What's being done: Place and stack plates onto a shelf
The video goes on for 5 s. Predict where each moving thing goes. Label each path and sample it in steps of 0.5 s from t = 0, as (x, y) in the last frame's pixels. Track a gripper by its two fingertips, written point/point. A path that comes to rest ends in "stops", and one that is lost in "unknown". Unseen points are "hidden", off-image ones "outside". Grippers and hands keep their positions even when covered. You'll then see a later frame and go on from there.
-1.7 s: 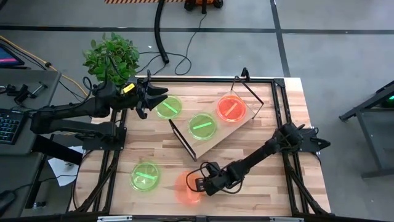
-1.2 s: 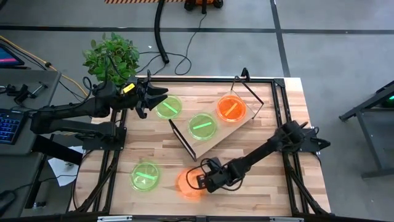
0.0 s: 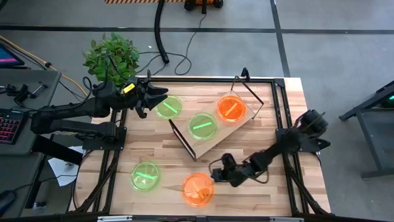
translucent orange plate: (198, 189) (198, 189) (197, 189) (198, 187) (202, 172) (214, 124) (228, 104) (232, 104) (231, 106) stops
robot's right gripper: (212, 176)/(213, 176) (205, 178)/(210, 177) (209, 183)/(213, 182) (209, 184)/(209, 184) (218, 178)/(218, 178) (233, 124)/(233, 124) (239, 113)/(239, 113) (244, 112)/(244, 112) (243, 111)/(244, 112) (238, 111)/(243, 113) (234, 114)/(240, 115)

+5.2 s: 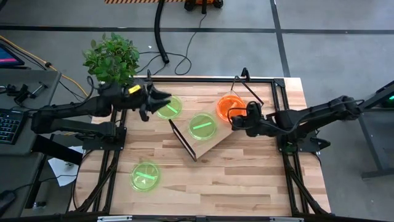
translucent green plate: (169, 107) (169, 107) (169, 107) (169, 107) (169, 107) (169, 107) (169, 107) (169, 105) (174, 95) (183, 89) (200, 104)
robot's left gripper: (171, 95)/(171, 101) (166, 114)/(166, 121) (157, 112)/(157, 118) (158, 114)/(157, 121) (160, 115)/(158, 121) (161, 119)/(159, 125) (163, 114)/(162, 120) (165, 114)/(165, 115) (169, 110)/(169, 110) (178, 97)/(178, 97) (194, 115)/(194, 115)

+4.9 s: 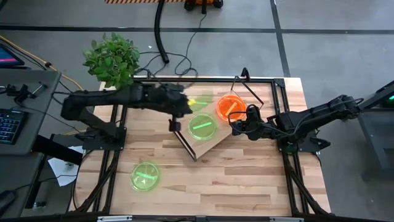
translucent green plate: (200, 101) (202, 116) (203, 125) stops
robot's left gripper: (191, 111)/(191, 111) (202, 126)/(202, 126) (203, 131)/(203, 131) (202, 126)/(204, 130) (203, 126)/(203, 133) (167, 147)/(164, 153) (151, 165)/(148, 171) (161, 167)/(158, 172) (161, 164)/(158, 169) (157, 157)/(155, 162) (147, 156)/(147, 161)
robot's right gripper: (230, 123)/(235, 123) (230, 122)/(235, 122) (231, 122)/(236, 121) (231, 122)/(236, 122) (226, 126)/(231, 124) (228, 135)/(231, 133) (233, 139)/(235, 137) (235, 143)/(238, 139) (237, 146)/(240, 142) (237, 145)/(240, 141) (237, 142)/(240, 138)

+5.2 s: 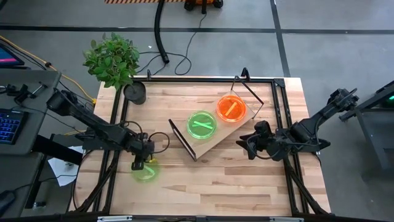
translucent green plate: (145, 168) (146, 166) (148, 164) (150, 163) (150, 164) (151, 165) (151, 162) (163, 137) (182, 125) (203, 117) (202, 121)
robot's left gripper: (148, 154)/(147, 159) (150, 148)/(149, 154) (148, 150)/(148, 155) (151, 143)/(151, 148) (150, 145)/(150, 150) (149, 149)/(150, 150) (150, 149)/(150, 149) (151, 128)/(151, 128) (183, 97)/(183, 97) (196, 105)/(196, 105) (193, 108)/(193, 108)
robot's right gripper: (237, 142)/(240, 138) (236, 141)/(240, 137) (236, 141)/(240, 137) (236, 141)/(240, 138) (236, 141)/(240, 138) (236, 141)/(240, 138) (236, 141)/(240, 137) (236, 141)/(239, 138) (233, 135)/(236, 131) stops

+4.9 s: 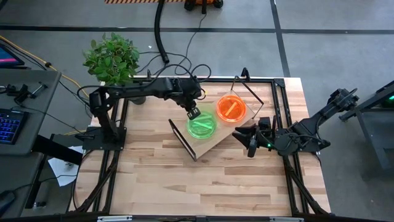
translucent green plate: (202, 120) (202, 125) (202, 129) stops
robot's left gripper: (194, 107)/(194, 107) (194, 112)/(194, 113) (196, 113)/(199, 117) (199, 108)/(201, 113) (186, 111)/(187, 118) (159, 113)/(159, 116) (150, 120)/(150, 120) stops
robot's right gripper: (233, 134)/(235, 129) (233, 133)/(236, 129) (233, 132)/(236, 128) (233, 132)/(236, 127) (233, 132)/(236, 127) (240, 126)/(242, 121) (243, 122)/(245, 118) (242, 127)/(242, 127) (253, 124)/(253, 124) (254, 129)/(254, 129) (252, 129)/(252, 129)

